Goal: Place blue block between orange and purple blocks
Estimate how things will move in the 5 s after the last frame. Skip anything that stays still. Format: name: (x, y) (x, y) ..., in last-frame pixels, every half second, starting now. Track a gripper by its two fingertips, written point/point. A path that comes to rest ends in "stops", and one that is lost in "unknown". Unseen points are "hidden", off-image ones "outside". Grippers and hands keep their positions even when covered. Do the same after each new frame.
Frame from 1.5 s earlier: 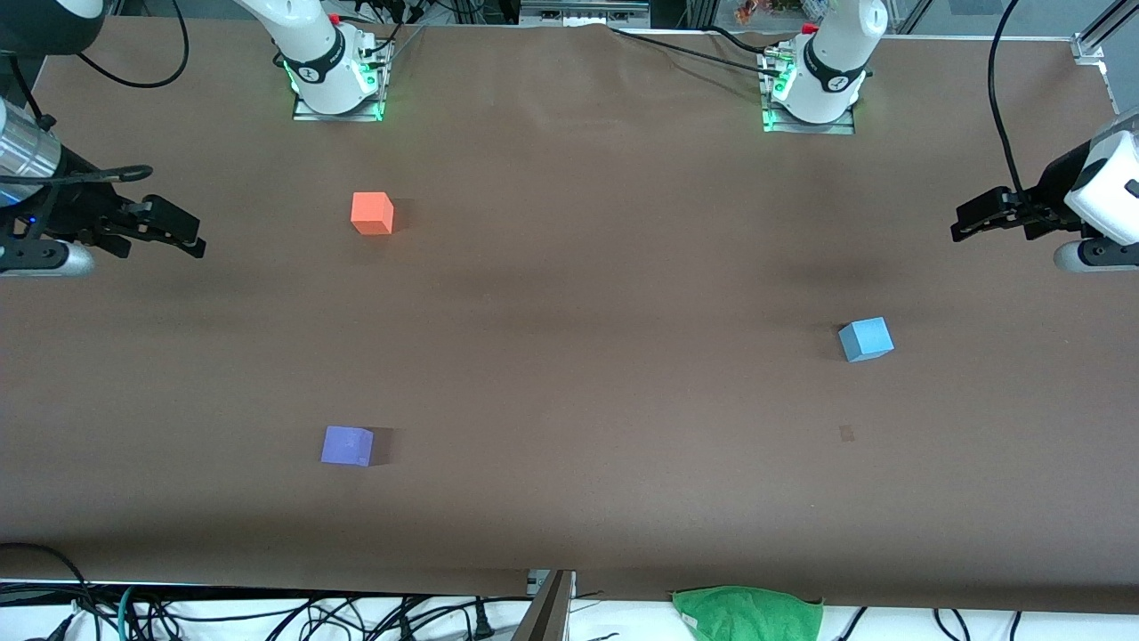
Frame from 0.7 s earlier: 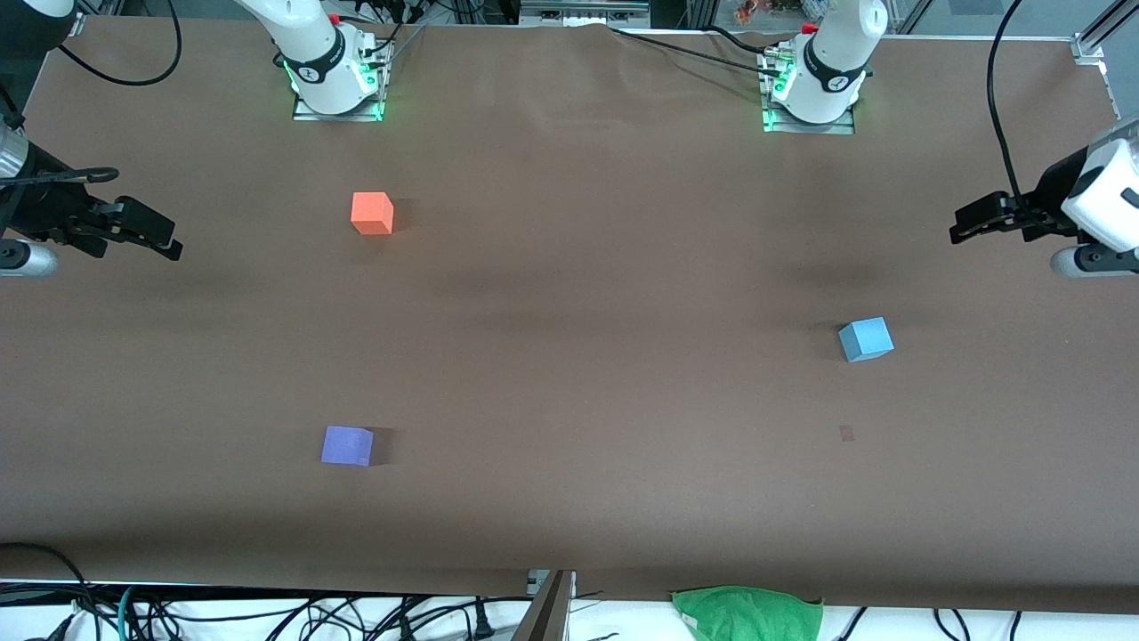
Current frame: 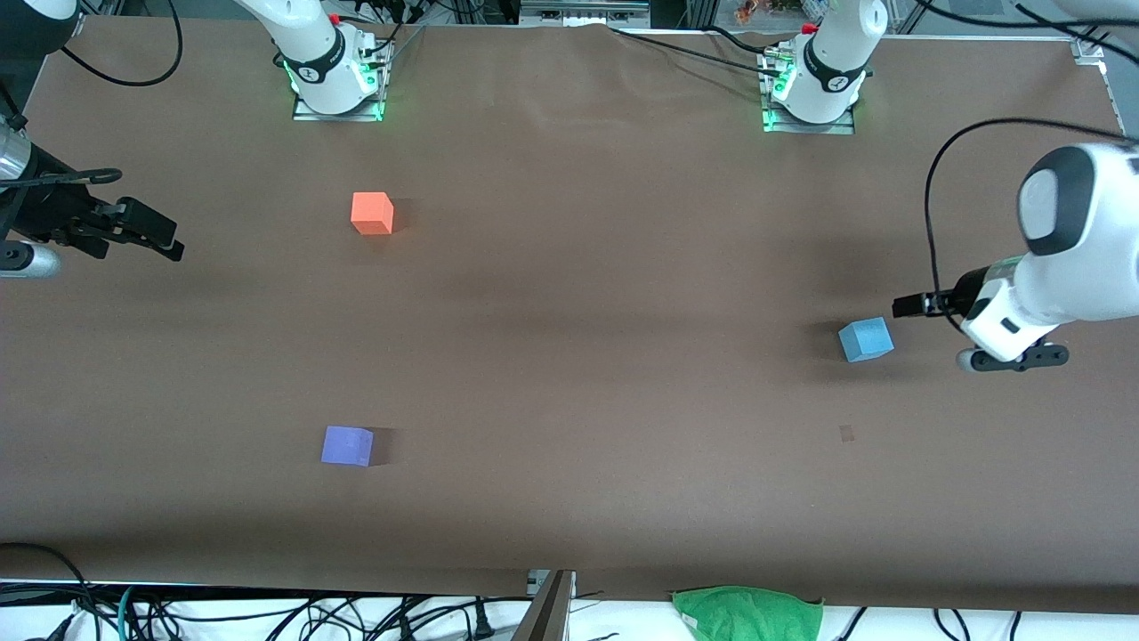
light blue block: (867, 338) (867, 338) (867, 338) (862, 340) (841, 348) (750, 344) (598, 325) hidden hidden hidden (534, 320)
robot's left gripper: (895, 313)/(950, 308) (873, 345)/(920, 339) (862, 348)/(907, 342) (849, 345)/(892, 338) (848, 345)/(875, 341) (737, 353)/(766, 349) (585, 316)/(615, 318) (524, 315)/(553, 315) (517, 317)/(553, 316) (614, 340)/(670, 331) (893, 336)/(957, 325)
robot's right gripper: (110, 252)/(178, 254) (107, 252)/(176, 255) (107, 252)/(176, 255) (107, 252)/(176, 255) (107, 252)/(176, 255) (107, 252)/(176, 255) (107, 252)/(175, 255) (104, 253)/(172, 256) (105, 256)/(172, 260) (149, 271)/(212, 273) (358, 309)/(415, 312)

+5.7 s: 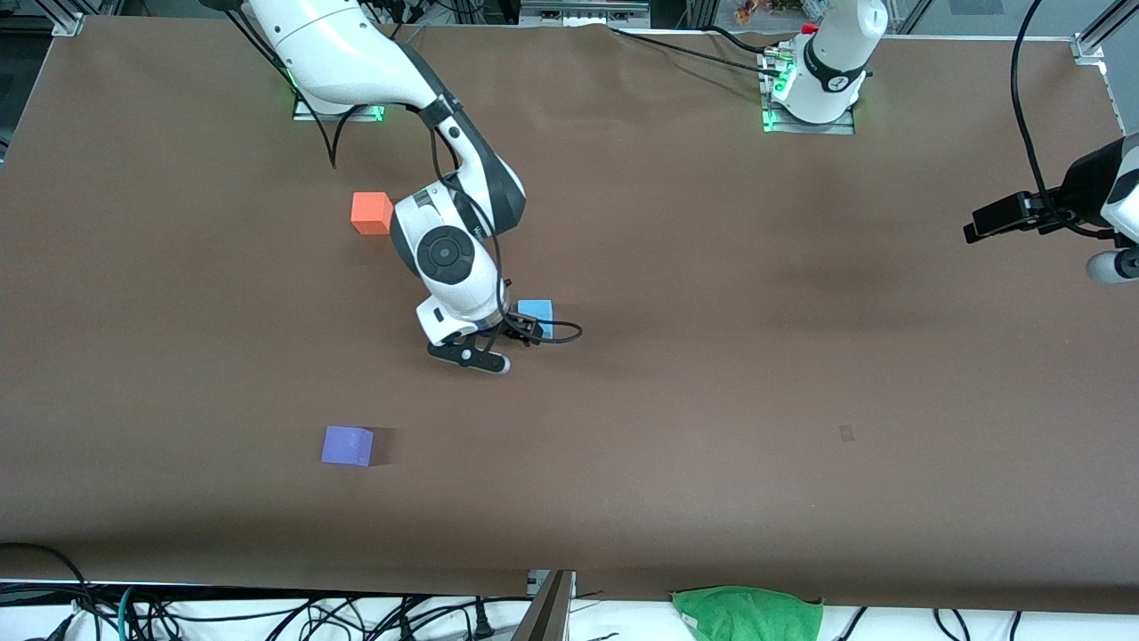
light blue block: (534, 320) (534, 320) (534, 320) (531, 322) (505, 322) (443, 318) (381, 313) (363, 312) stops
robot's left gripper: (968, 235)/(1035, 226) (965, 230)/(1032, 226) (983, 234)/(1049, 228) (990, 234)/(1061, 228) stops
robot's right gripper: (481, 330)/(526, 341) (516, 317)/(561, 324) (515, 320)/(562, 321) (517, 322)/(558, 322) (496, 337)/(522, 335) (402, 336)/(429, 333) (344, 315)/(370, 312) (347, 315)/(372, 313) (338, 317)/(380, 315) (327, 305)/(376, 302) (267, 244)/(327, 236)

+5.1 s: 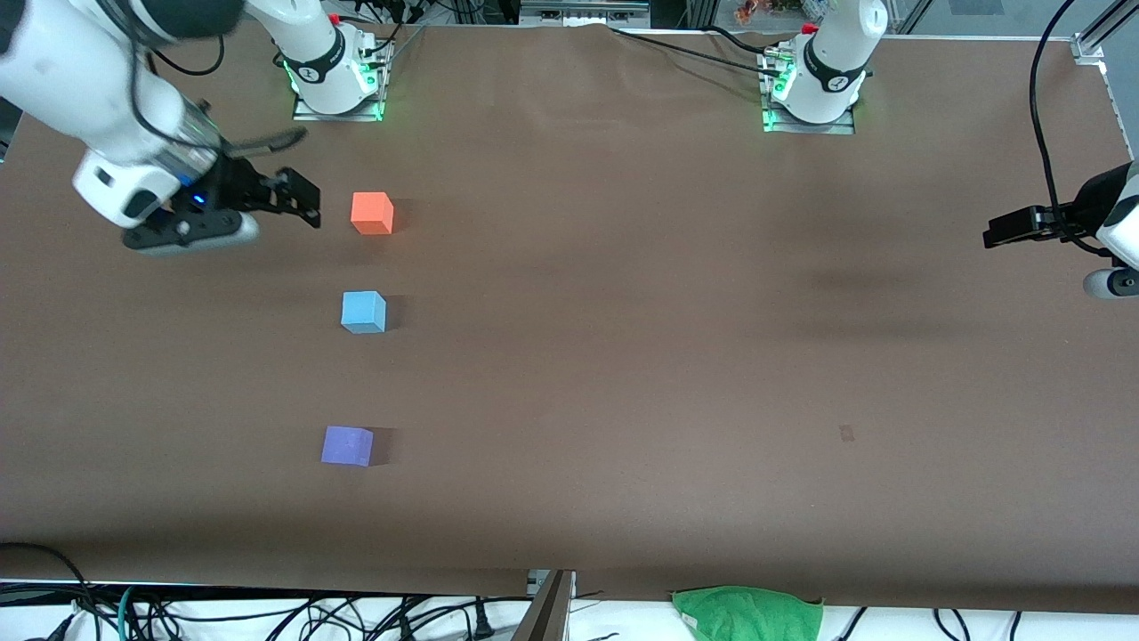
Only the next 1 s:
robot's right gripper: (250, 232)/(313, 222) (202, 222)/(270, 212) (139, 225)/(207, 218)

